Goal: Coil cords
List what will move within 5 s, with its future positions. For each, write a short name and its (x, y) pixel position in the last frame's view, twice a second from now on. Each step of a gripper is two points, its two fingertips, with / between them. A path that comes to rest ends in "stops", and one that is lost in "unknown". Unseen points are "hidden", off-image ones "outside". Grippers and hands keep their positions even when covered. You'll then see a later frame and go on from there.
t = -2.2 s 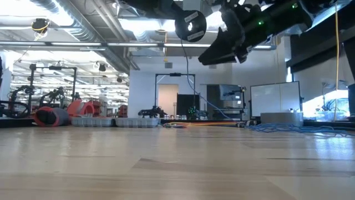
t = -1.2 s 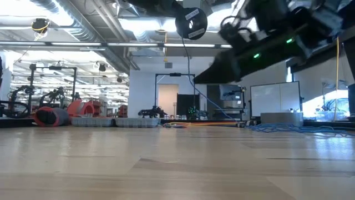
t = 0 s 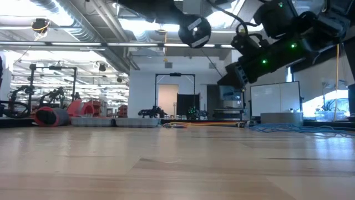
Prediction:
black spool with white labels: (195, 32) (192, 42) (190, 49) (189, 50) (191, 42) (190, 38) (186, 37) stops
robot's left gripper: (190, 19)/(190, 19) (186, 34)/(186, 34) (183, 44)/(183, 44) (185, 43)/(185, 43) (190, 36)/(190, 36) (185, 26)/(185, 26) stops
robot's right gripper: (218, 85)/(218, 84) (214, 69)/(215, 69) (202, 30)/(202, 30) (179, 26)/(179, 27) (171, 57)/(171, 57) (184, 76)/(184, 76) (195, 78)/(199, 76) (217, 56)/(217, 53) (210, 75)/(208, 76) (201, 90)/(200, 90) (205, 96)/(205, 96)

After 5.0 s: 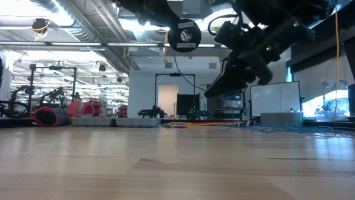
black spool with white labels: (185, 36) (178, 48) (181, 54) (189, 49) (190, 39) (188, 31) (188, 27) (188, 28) (186, 34) (184, 45) (181, 55)
robot's left gripper: (184, 26)/(184, 26) (180, 35)/(180, 35) (180, 52)/(180, 52) (187, 42)/(187, 42) (189, 21)/(189, 21) (183, 18)/(183, 18) (183, 19)/(183, 19) (183, 19)/(183, 19) (183, 19)/(183, 19) (173, 32)/(173, 32) (176, 47)/(176, 47)
robot's right gripper: (205, 96)/(205, 96) (212, 77)/(212, 77) (200, 42)/(200, 43) (180, 42)/(180, 42) (187, 66)/(187, 66) (189, 74)/(192, 74) (209, 74)/(210, 73) (191, 96)/(192, 93) (200, 92)/(200, 92) (209, 76)/(209, 76) (206, 52)/(206, 52)

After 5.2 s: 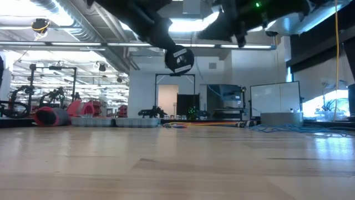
black spool with white labels: (180, 59) (184, 47) (188, 35) (187, 34) (186, 33) (186, 34) (185, 35) (178, 44) (171, 54) (179, 58) (189, 53)
robot's left gripper: (177, 50)/(177, 50) (188, 43)/(188, 43) (183, 26)/(183, 26) (180, 25)/(180, 25) (180, 26)/(180, 26) (181, 25)/(181, 25) (180, 27)/(180, 27) (173, 34)/(173, 34) (167, 47)/(167, 47) (177, 50)/(177, 50) (185, 45)/(185, 45)
robot's right gripper: (196, 36)/(196, 36) (180, 42)/(180, 42) (187, 69)/(187, 69) (190, 74)/(192, 74) (198, 91)/(200, 88) (186, 111)/(188, 108) (194, 110)/(194, 109) (206, 93)/(206, 93) (214, 66)/(214, 66) (202, 33)/(202, 33) (187, 43)/(187, 43)

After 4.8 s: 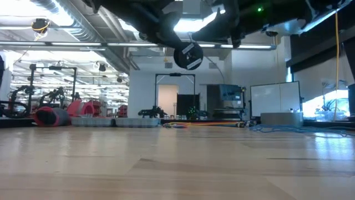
black spool with white labels: (189, 56) (190, 49) (191, 43) (192, 36) stops
robot's left gripper: (183, 48)/(183, 48) (188, 37)/(188, 37) (186, 28)/(186, 28) stops
robot's right gripper: (191, 37)/(192, 37) (187, 58)/(187, 58) (194, 72)/(194, 72) (204, 73)/(207, 71) (222, 84)/(219, 83) (220, 85)/(220, 85) (217, 81)/(219, 82) (209, 97)/(209, 95) (200, 94)/(200, 92) (204, 101)/(206, 98) (206, 104)/(206, 103)

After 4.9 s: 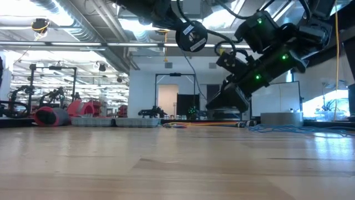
black spool with white labels: (192, 36) (195, 43) (198, 49) (201, 56) (199, 50) (196, 44) (193, 38) stops
robot's left gripper: (185, 29)/(185, 29) (182, 37)/(182, 37) (180, 48)/(180, 48) (196, 47)/(196, 47) (191, 33)/(191, 33) (188, 30)/(188, 30) stops
robot's right gripper: (206, 107)/(206, 107) (215, 84)/(216, 84) (205, 38)/(205, 39) (192, 35)/(192, 36) (188, 62)/(188, 62) (193, 71)/(194, 72) (202, 87)/(205, 85) (219, 104)/(220, 98) (228, 81)/(228, 78) (235, 99)/(235, 96) (230, 92)/(230, 90)

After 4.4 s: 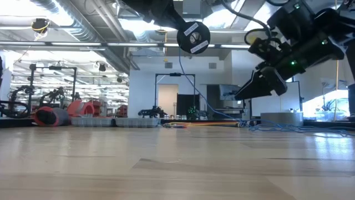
black spool with white labels: (194, 38) (194, 37) (194, 36) (195, 36) (195, 36) (191, 40) (183, 53) (181, 67) (193, 64) (197, 54) (189, 48)
robot's left gripper: (188, 28)/(188, 28) (188, 29)/(188, 29) (189, 27)/(189, 27) (189, 27)/(189, 27) (188, 27)/(188, 27) (188, 28)/(188, 28) (179, 43)/(179, 43) (176, 61)/(176, 61) (188, 55)/(188, 55) (193, 42)/(193, 42) (180, 40)/(180, 40)
robot's right gripper: (235, 99)/(235, 96) (230, 92)/(231, 90) (227, 92)/(226, 90) (201, 102)/(202, 98) (202, 107)/(203, 102) (208, 101)/(209, 100) (220, 80)/(221, 80) (211, 60)/(211, 60) (197, 52)/(197, 52) (187, 69)/(187, 69) (197, 80)/(197, 80)

